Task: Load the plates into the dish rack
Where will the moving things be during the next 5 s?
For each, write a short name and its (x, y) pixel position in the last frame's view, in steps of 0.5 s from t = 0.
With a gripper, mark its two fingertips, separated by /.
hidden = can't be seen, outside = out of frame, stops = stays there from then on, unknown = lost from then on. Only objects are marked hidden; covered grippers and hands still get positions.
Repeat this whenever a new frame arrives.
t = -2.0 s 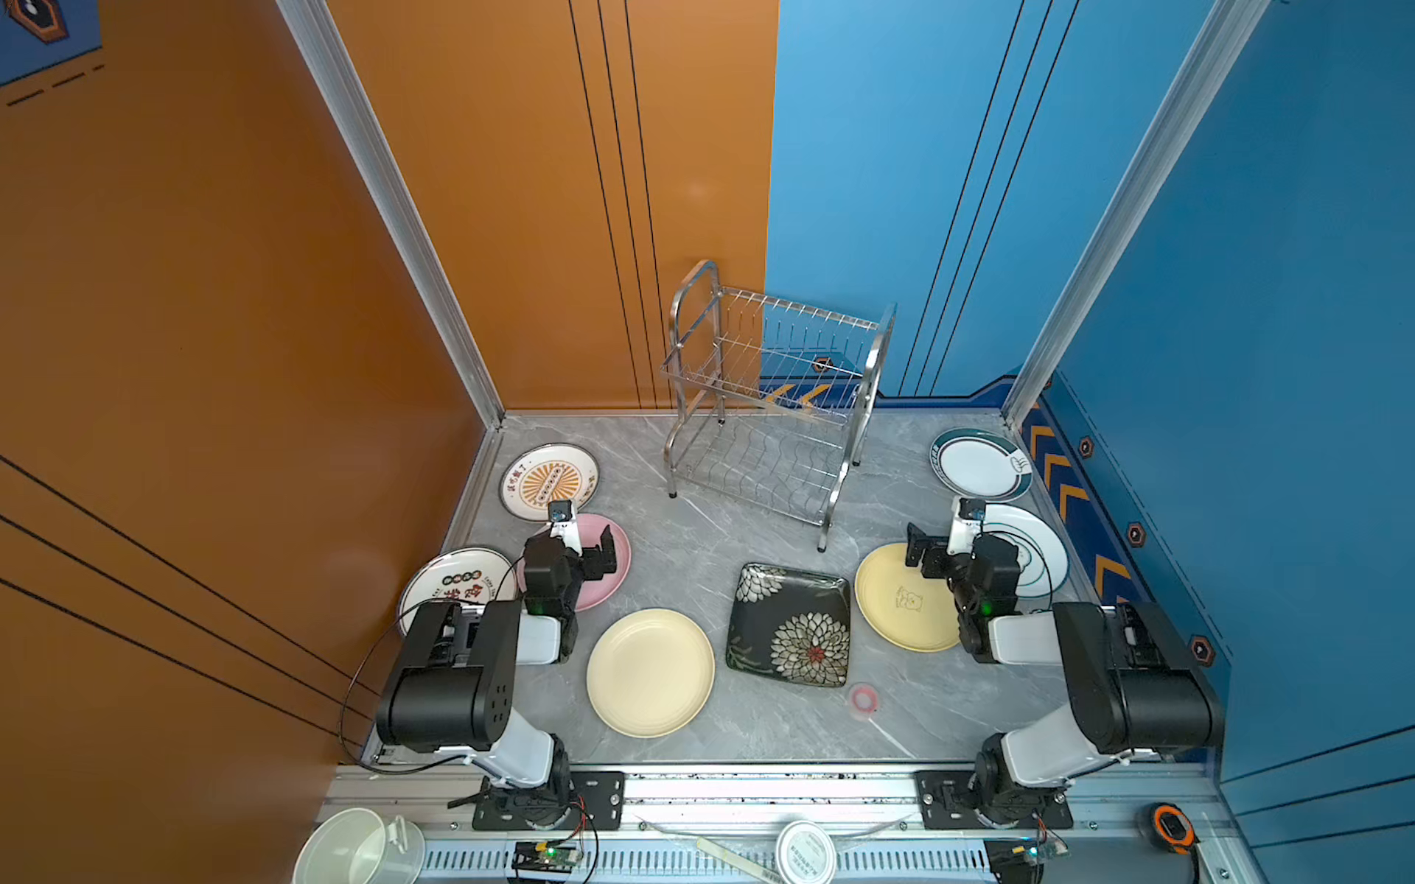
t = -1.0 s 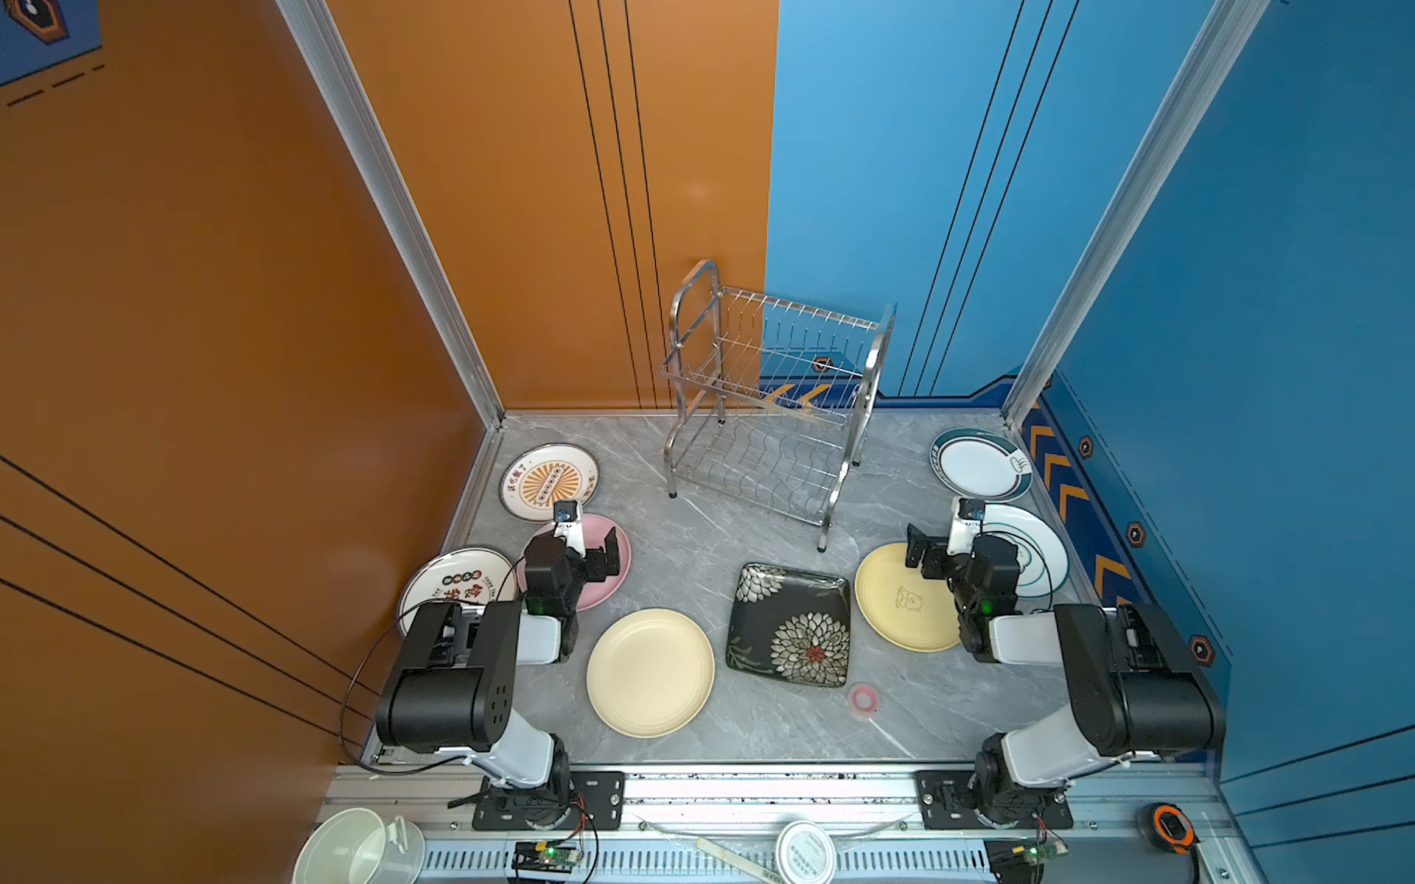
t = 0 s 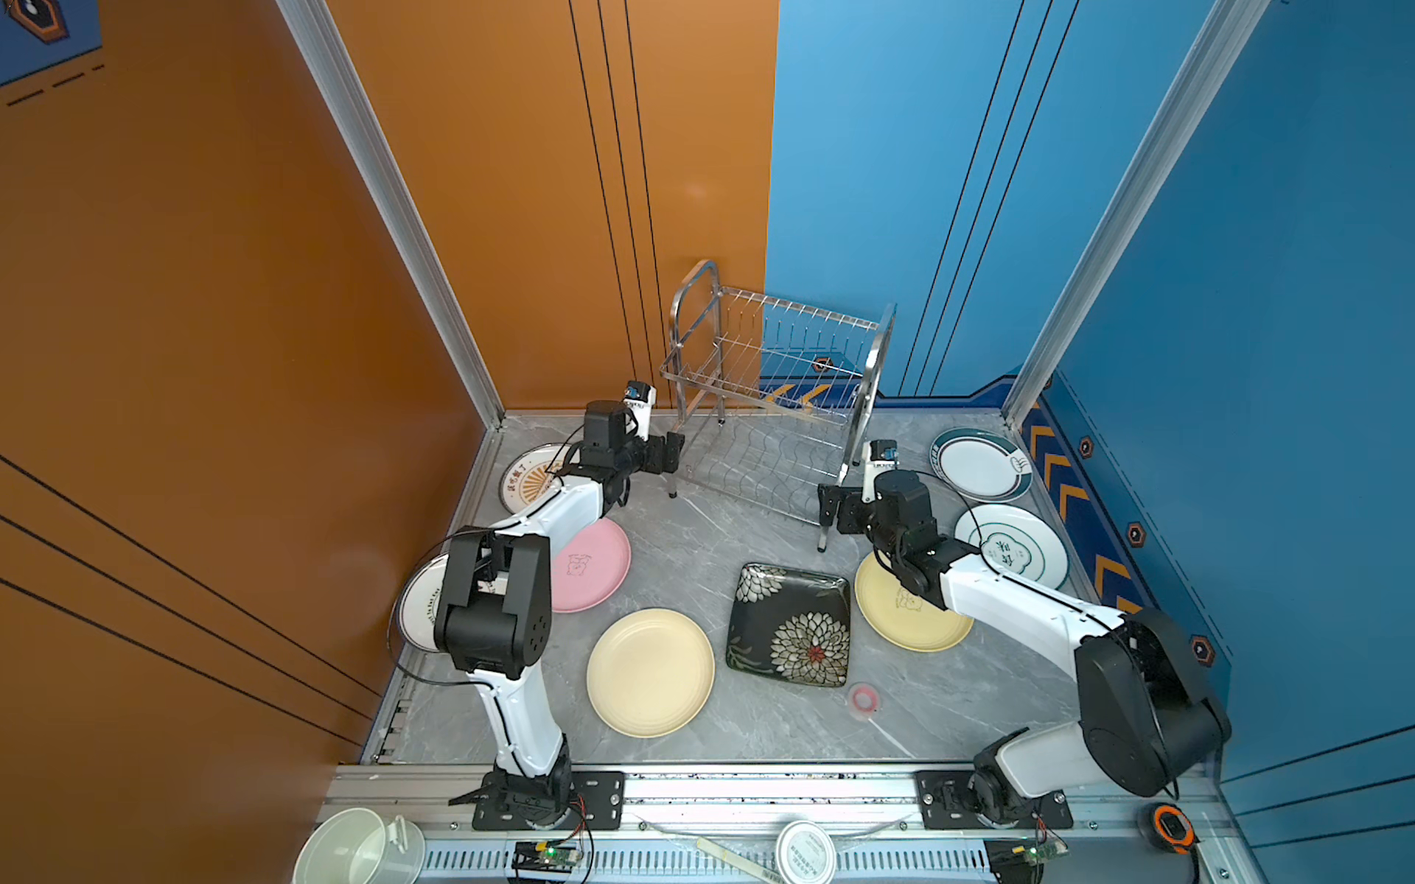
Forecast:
chrome wire dish rack: (772, 402) (772, 402) (771, 400) (762, 400) (750, 407) stops
robot's left gripper: (641, 431)/(683, 438) (661, 432)/(689, 436) (674, 436)/(683, 437) (672, 458)/(678, 459) (660, 485)/(667, 485) (655, 494)/(665, 493) (651, 503)/(680, 504) (645, 507)/(686, 507) (667, 562)/(712, 562) (703, 594)/(746, 594) (710, 605)/(751, 603)
robot's right gripper: (821, 488)/(872, 489) (813, 486)/(849, 489) (827, 482)/(846, 485) (838, 478)/(845, 479) (830, 479)/(837, 479) (825, 478)/(832, 478) (817, 486)/(837, 486) (829, 514)/(860, 517) (830, 603)/(863, 610) (814, 623)/(852, 634) (793, 611)/(829, 621)

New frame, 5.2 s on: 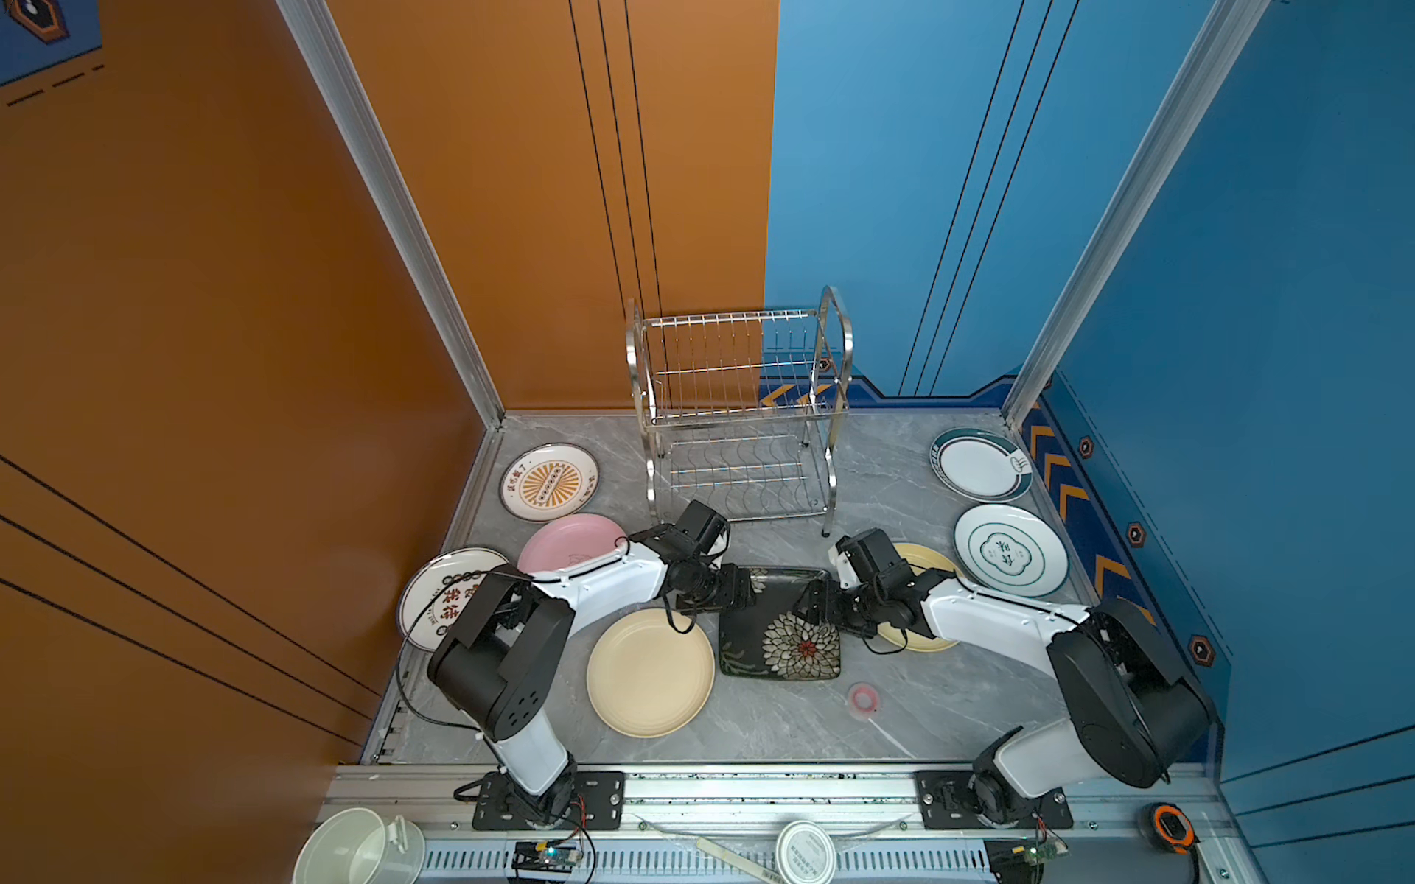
black square floral plate: (781, 623) (778, 623) (773, 621) (768, 617) (779, 610) (803, 588) (829, 513) (846, 433) (830, 335) (818, 307) (814, 292)
robot's left gripper: (718, 606)/(756, 602) (727, 605)/(757, 601) (723, 608)/(749, 604) (722, 607)/(751, 603) (719, 598)/(757, 594) (719, 559)/(765, 553) (689, 551)/(737, 541) (683, 562)/(731, 553) (674, 571)/(724, 563) stops
robot's right gripper: (794, 612)/(829, 622) (795, 617)/(826, 627) (783, 611)/(810, 621) (791, 623)/(801, 628) (794, 612)/(797, 614) (834, 599)/(839, 601) (878, 537)/(884, 538) (878, 437)/(885, 437) (855, 346)/(863, 346) (835, 309)/(842, 309) (836, 310)/(843, 310)

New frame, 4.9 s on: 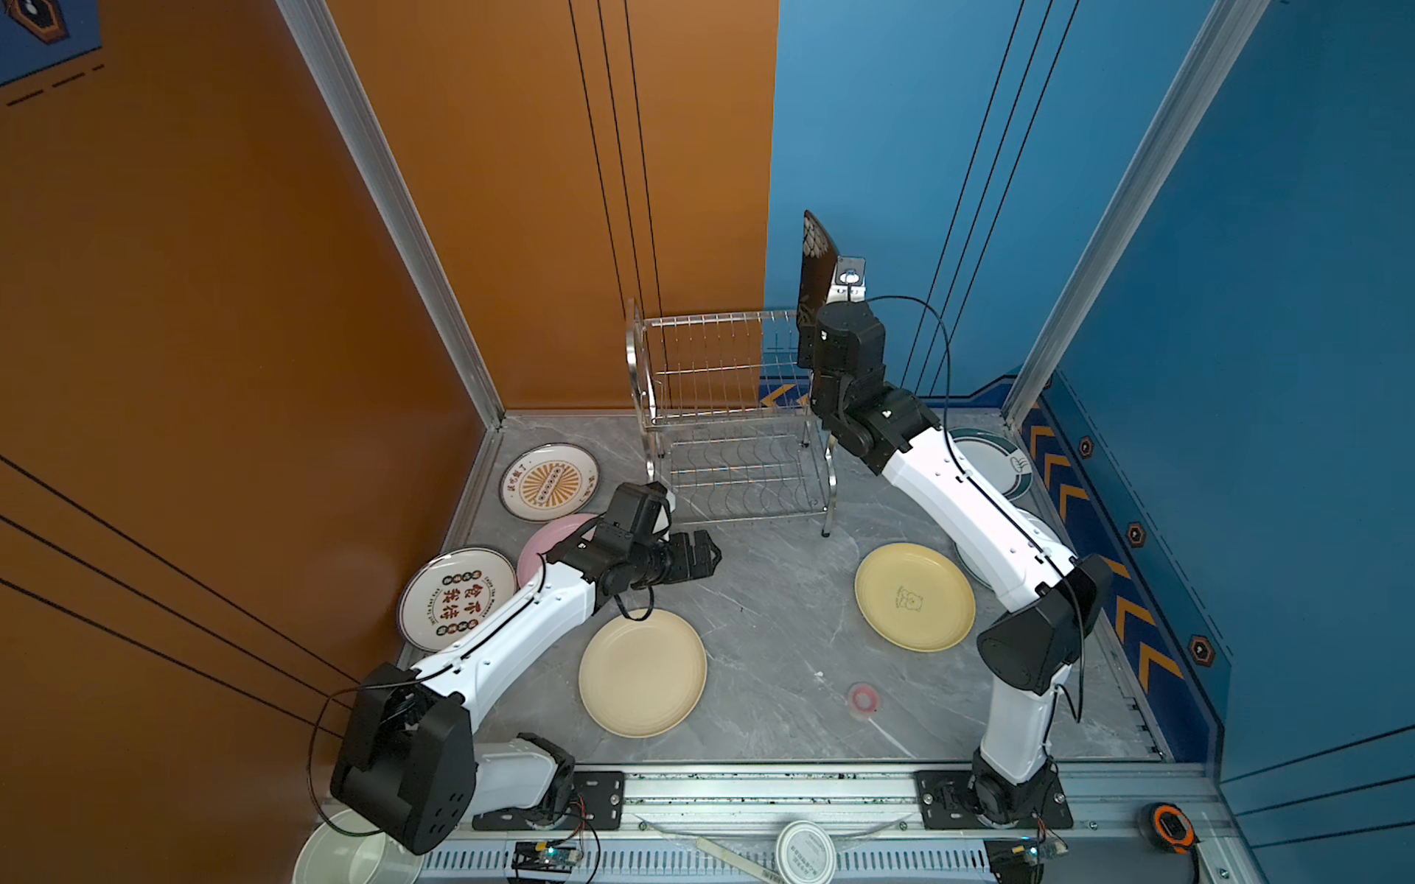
black square floral plate: (816, 290) (807, 303) (803, 316) (811, 326) (816, 332) (816, 334) (816, 334) (831, 330) stops
robot's left gripper: (670, 565)/(719, 555) (671, 565)/(720, 554) (671, 564)/(720, 553) (671, 565)/(720, 554) (665, 563)/(714, 550) (629, 548)/(679, 534) (645, 520)/(690, 509) (674, 514)/(718, 507) (671, 520)/(716, 512) (664, 556)/(711, 549) (685, 571)/(733, 566)
robot's right gripper: (839, 307)/(847, 307) (830, 315)/(836, 315) (824, 330)/(831, 330) (832, 331)/(846, 333) (831, 326)/(865, 330) (841, 388)/(882, 391) (862, 461)/(908, 466) (885, 494)/(930, 503) (899, 522)/(940, 540) (941, 591)/(974, 619) (957, 620)/(979, 642)

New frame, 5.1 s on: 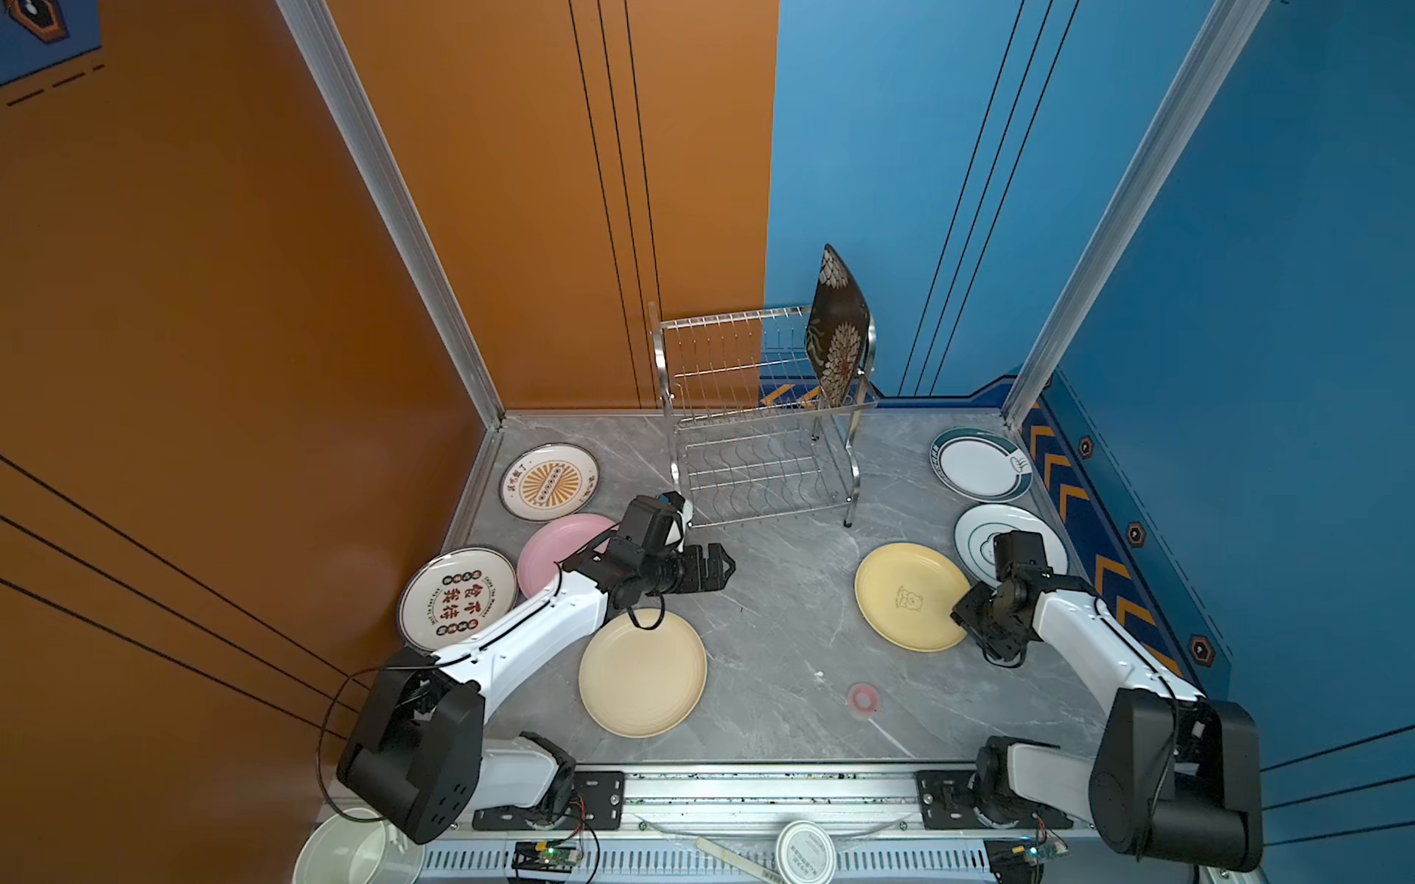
yellow round plate: (913, 597) (913, 595) (909, 586) (866, 584) (815, 576) (788, 571) (779, 561) (774, 554) (789, 544) (820, 525) (825, 450)
robot's left gripper: (686, 572)/(734, 567) (688, 574)/(736, 569) (688, 577)/(736, 571) (712, 573)/(756, 566) (737, 569)/(770, 562) (754, 558)/(768, 553) (744, 548)/(749, 546) (745, 542)/(749, 539) (729, 539)/(746, 529) (694, 547)/(723, 533) (679, 551)/(716, 537)
robot's right gripper: (957, 622)/(978, 642) (959, 628)/(966, 635) (957, 619)/(960, 621) (923, 603)/(925, 604) (869, 581)/(871, 582) (841, 570)/(843, 570) (811, 547)/(829, 553) (794, 540)/(799, 545) (802, 536)/(805, 538) (849, 514)/(856, 514) (857, 437)/(867, 435)

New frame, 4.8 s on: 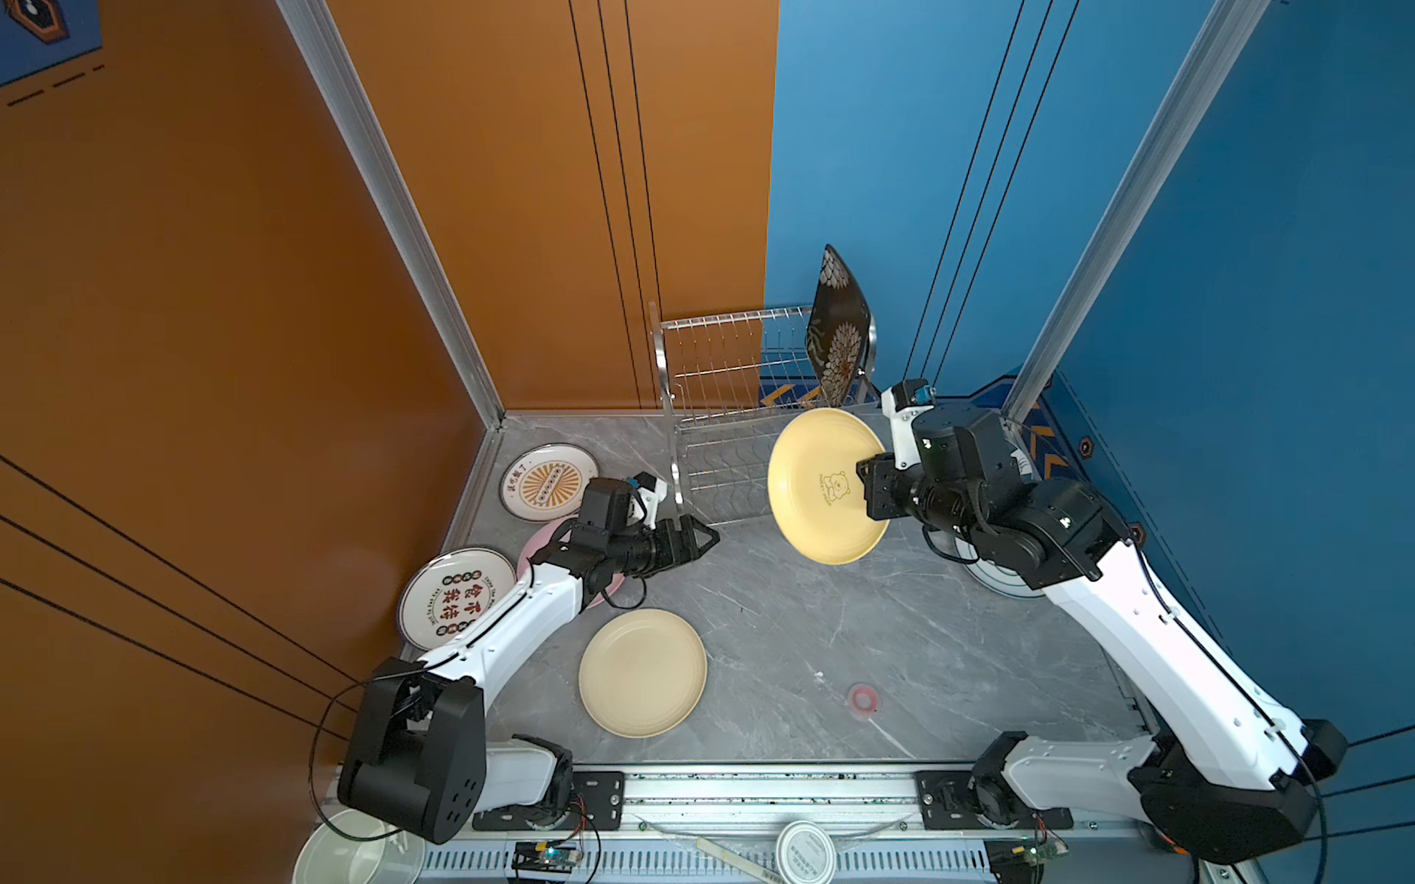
yellow round plate: (829, 486) (817, 377) (794, 326) (790, 310) (797, 309) (798, 313) (801, 312) (805, 312) (803, 323) stops
robot's right gripper: (860, 468)/(870, 467) (849, 356)/(861, 353) (823, 307)/(834, 305) (825, 294)/(836, 293) (826, 299)/(836, 297) (829, 299)/(839, 298) (827, 302)/(837, 300) (834, 299)/(844, 298) (832, 308)/(841, 307) (831, 316)/(840, 314) (823, 320)/(842, 317)

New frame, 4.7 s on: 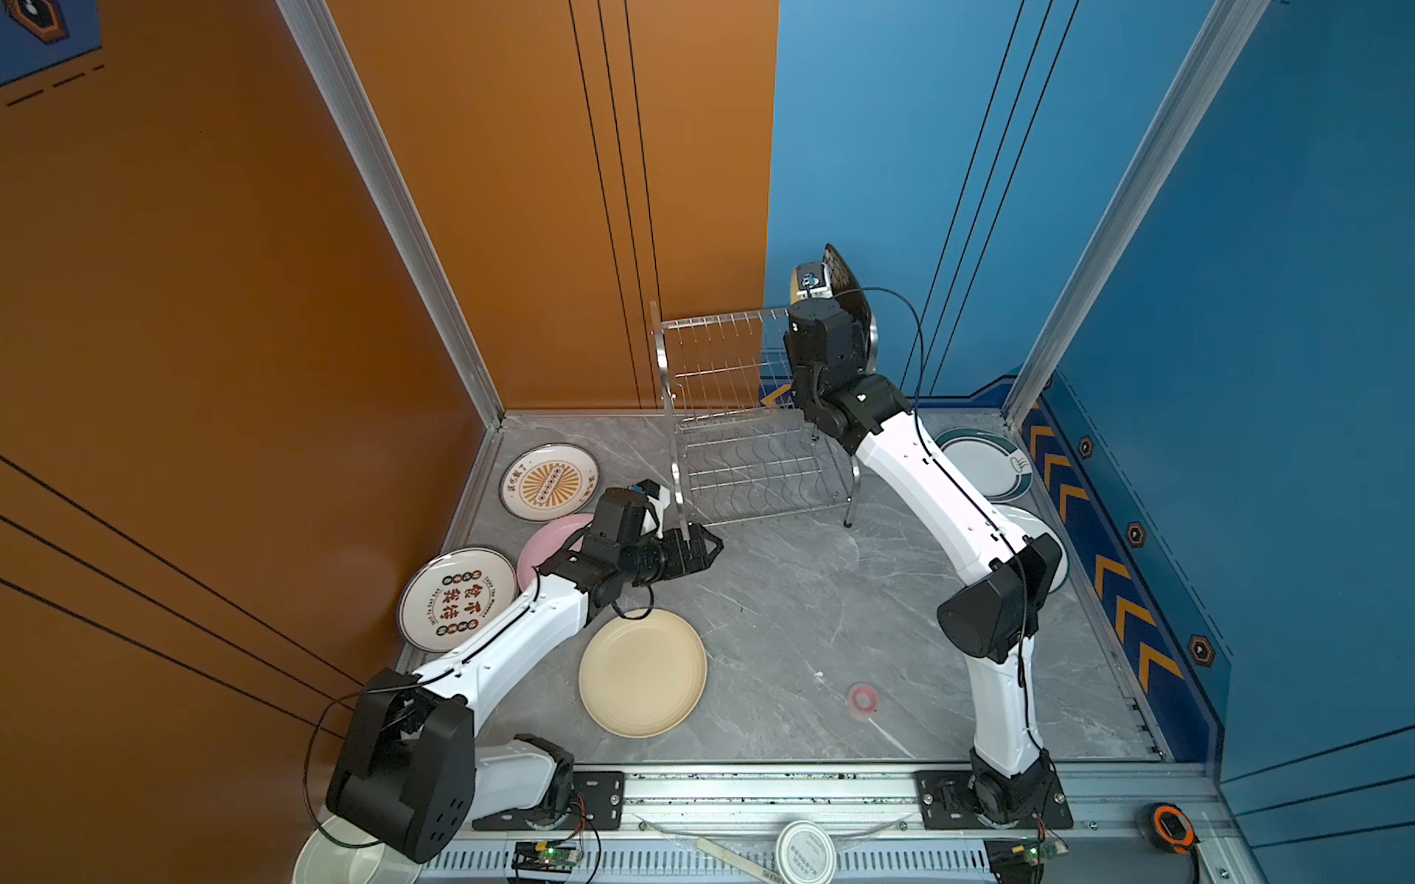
cream round plate: (643, 672) (643, 672) (643, 672) (643, 672) (643, 672) (643, 672) (643, 672) (647, 666) (662, 647) (692, 620) (730, 589)
robot's left gripper: (678, 558)/(722, 545) (677, 560)/(720, 547) (674, 562)/(717, 550) (642, 581)/(691, 566) (592, 648)/(645, 621) (572, 697)/(620, 663) (579, 699)/(608, 678) (588, 697)/(599, 689) (601, 681)/(603, 679) (633, 623)/(636, 622) (673, 583)/(676, 582)
robot's right gripper: (830, 318)/(839, 317) (822, 321)/(847, 317) (823, 321)/(863, 317) (822, 365)/(874, 361) (825, 478)/(875, 475) (850, 510)/(894, 512) (839, 508)/(881, 511) (833, 509)/(874, 512) (830, 518)/(870, 523) (781, 540)/(812, 550) (762, 557)/(784, 566)

